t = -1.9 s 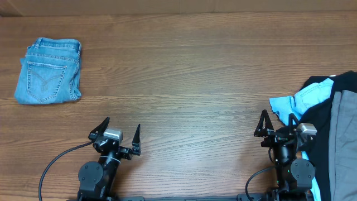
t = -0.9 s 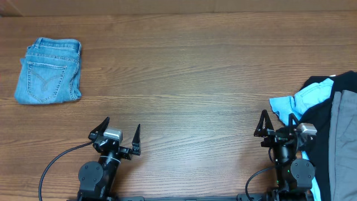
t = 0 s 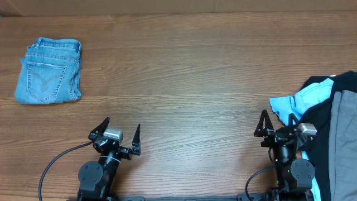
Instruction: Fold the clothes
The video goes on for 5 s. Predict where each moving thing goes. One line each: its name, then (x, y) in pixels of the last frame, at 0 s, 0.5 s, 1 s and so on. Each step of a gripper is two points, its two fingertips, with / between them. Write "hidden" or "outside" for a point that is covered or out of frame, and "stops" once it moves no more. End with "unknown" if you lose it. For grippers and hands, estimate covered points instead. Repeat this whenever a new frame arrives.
grey shorts: (346, 145) (346, 145) (346, 145) (346, 145) (346, 145) (346, 145) (346, 145) (345, 139) (342, 130) (321, 122) (286, 116)
robot's left gripper: (109, 118)/(138, 125) (111, 118)/(140, 125) (121, 117)/(148, 129) (116, 108)/(145, 117) (121, 93)/(149, 97) (123, 95)/(150, 98) (123, 94)/(150, 96) (123, 94)/(150, 97) (123, 96)/(150, 98) (100, 88)/(133, 89) (77, 86)/(117, 88)
robot's right gripper: (266, 112)/(293, 116) (265, 112)/(292, 116) (252, 116)/(276, 113) (260, 102)/(287, 108) (286, 68)/(315, 83) (345, 75)/outside (338, 90)/(354, 110) (346, 104)/(347, 106) outside (255, 47)/(255, 48) (170, 90)/(187, 88)

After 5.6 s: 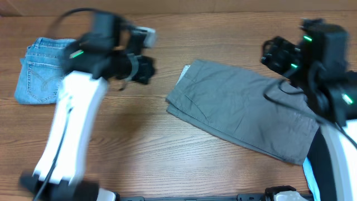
grey shorts: (247, 109) (247, 109) (208, 110) (185, 110) (174, 109) (176, 103) (176, 102) (176, 102) (176, 102) (175, 103) (174, 104)
robot's left gripper: (158, 71)/(159, 71) (185, 102)/(185, 102) (146, 108)/(146, 108) (115, 102)/(116, 102) (109, 78)/(111, 78) (103, 86)/(110, 85) (82, 104)/(98, 99) (94, 118)/(109, 111) (95, 113)/(106, 108) (102, 113)/(102, 113) (96, 105)/(96, 105)
robot's right gripper: (268, 50)/(288, 59) (273, 65)/(294, 75) (277, 65)/(301, 77) (261, 77)/(281, 85) (241, 110)/(246, 112) (240, 84)/(246, 87) (252, 80)/(267, 87) (243, 107)/(260, 112) (230, 116)/(247, 120) (237, 120)/(254, 125) (226, 136)/(238, 141)

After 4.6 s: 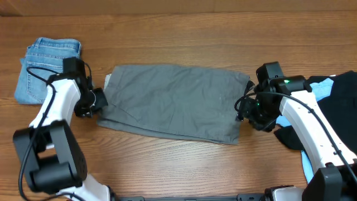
grey shorts: (175, 103) (174, 104) (173, 104) (173, 104) (174, 107) (176, 111) (179, 117) (169, 109) (170, 103) (165, 97) (165, 97)
robot's left gripper: (100, 110)/(100, 110) (96, 105)/(96, 105) (97, 105)/(97, 105) (97, 106)/(98, 106) (98, 108)/(98, 108) (94, 117)/(94, 117) (88, 125)/(88, 125) (86, 73)/(86, 73) (76, 75)/(90, 67) (85, 94)/(98, 86) (100, 117)/(114, 110)
robot's right gripper: (240, 122)/(257, 128) (223, 137)/(234, 143) (221, 139)/(230, 145) (220, 137)/(229, 144) (224, 145)/(225, 146) (252, 135)/(252, 135) (274, 107)/(274, 107) (247, 48)/(247, 48) (246, 25)/(266, 34) (249, 80)/(263, 88) (230, 114)/(244, 119)

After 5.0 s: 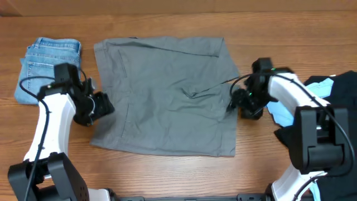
grey shorts: (165, 97) (176, 105) (176, 105) (176, 105) (176, 105) (176, 105) (176, 105) (176, 105) (176, 105) (176, 105) (179, 109)
robot's left gripper: (100, 117)/(114, 110) (112, 130)/(114, 129) (115, 140)/(115, 140) (124, 131)/(126, 130) (125, 130)/(129, 128) (125, 130)/(129, 128) (122, 120)/(124, 119) (91, 100)/(103, 98) (109, 124)/(111, 124) (115, 136)/(115, 136) (112, 133)/(112, 133)
robot's right gripper: (230, 114)/(244, 119) (242, 139)/(254, 142) (255, 93)/(267, 99) (233, 53)/(243, 58) (222, 44)/(222, 44) (230, 23)/(237, 30) (237, 23)/(240, 31) (238, 24)/(266, 32) (239, 91)/(253, 94) (234, 124)/(238, 126) (241, 134)/(241, 134)

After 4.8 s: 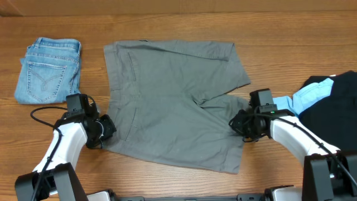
grey shorts: (176, 105) (184, 116) stops
robot's left gripper: (111, 132)/(111, 132) (114, 144)/(114, 144) (94, 155)/(94, 155) (90, 130)/(90, 130) (101, 125)/(102, 125) stops
robot's right gripper: (237, 131)/(238, 131) (244, 151)/(244, 151) (248, 122)/(255, 128) (240, 84)/(248, 90) (239, 75)/(245, 80) (244, 38)/(247, 41) (240, 58)/(248, 65) (238, 72)/(248, 80) (241, 47)/(242, 48) (245, 47)/(252, 54) (236, 71)/(241, 75)

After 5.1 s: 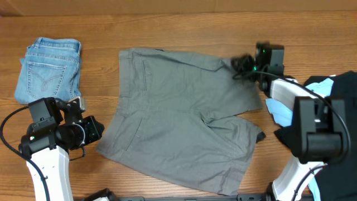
grey shorts: (184, 118) (184, 116) (184, 116) (184, 116) (180, 116) (162, 116) (157, 116) stops
robot's left gripper: (101, 128)/(103, 127) (101, 130)/(104, 128) (103, 126)/(103, 126) (123, 111)/(123, 111) (134, 104)/(134, 104) (108, 109)/(108, 108) (106, 114)/(109, 112) (92, 110)/(97, 107) stops
robot's right gripper: (235, 58)/(237, 59) (240, 35)/(252, 47) (236, 66)/(247, 80) (239, 67)/(252, 79) (240, 91)/(249, 98) (241, 101)/(246, 103) (234, 120)/(243, 124) (225, 129)/(237, 135) (217, 125)/(226, 132) (216, 118)/(224, 129) (213, 119)/(217, 126)

